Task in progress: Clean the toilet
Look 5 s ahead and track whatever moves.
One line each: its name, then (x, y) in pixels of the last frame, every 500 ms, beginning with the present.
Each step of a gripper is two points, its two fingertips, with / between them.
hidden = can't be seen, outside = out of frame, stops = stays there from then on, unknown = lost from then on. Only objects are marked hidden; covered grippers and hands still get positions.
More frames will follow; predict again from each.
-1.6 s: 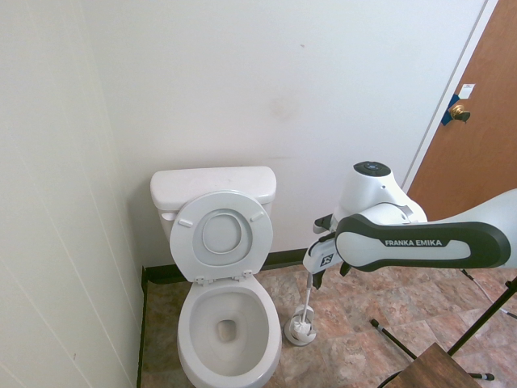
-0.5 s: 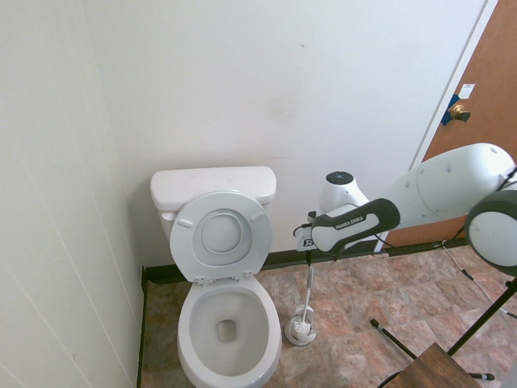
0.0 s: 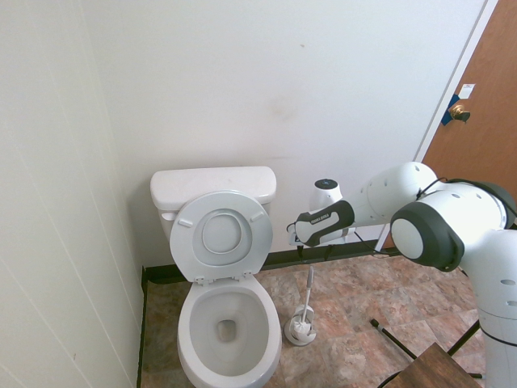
robot gripper: (301, 259)/(326, 259) (300, 263)/(324, 265) (298, 268)/(322, 271) (296, 274)/(320, 277) (296, 278)/(318, 280) (296, 278)/(318, 280) (298, 277)/(314, 278) (301, 276)/(312, 277) (304, 276)/(311, 276) (308, 279)/(315, 278) (314, 281)/(320, 279)

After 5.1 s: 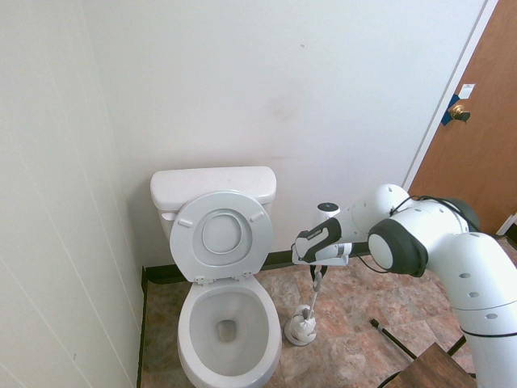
white toilet brush: (311, 307) (304, 289) (298, 271) (290, 255) (273, 258) (245, 285) (231, 294) (226, 301) (217, 307) (210, 314) (207, 320)
robot gripper: (314, 281)/(321, 280) (310, 262)/(316, 261) (305, 243)/(312, 242) (299, 226)/(306, 224) (280, 230)/(288, 228) (249, 261)/(256, 260) (231, 275)/(238, 274) (223, 286)/(230, 284) (213, 292)/(220, 290) (204, 299)/(211, 298) (200, 309)/(207, 307)

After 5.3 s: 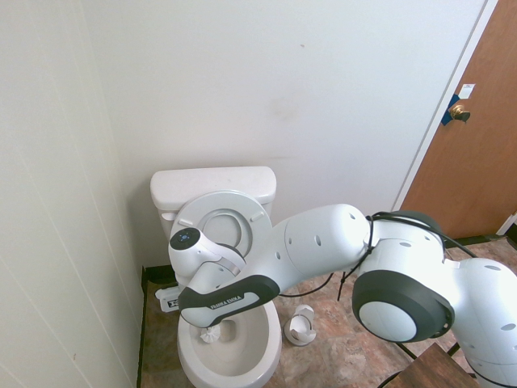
white toilet brush: (206, 323) (230, 338) (249, 325) (243, 311) (226, 304) (215, 308) (222, 302) (245, 277) (289, 257) (311, 259) (312, 274)
robot gripper: (199, 314)/(206, 312) (228, 327)/(235, 325) (248, 310)/(255, 309) (242, 289)/(249, 288) (222, 283)/(230, 283) (211, 288)/(218, 287) (216, 277)/(224, 276) (243, 248)/(251, 248) (292, 226)/(300, 226) (314, 231)/(322, 231) (316, 245)/(324, 245)

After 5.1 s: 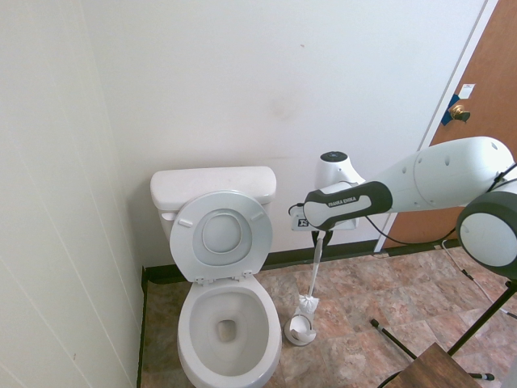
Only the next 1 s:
white toilet brush: (313, 276) (313, 290) (313, 297)
robot gripper: (316, 247)/(324, 247) (316, 258)/(324, 258) (316, 266)/(322, 267)

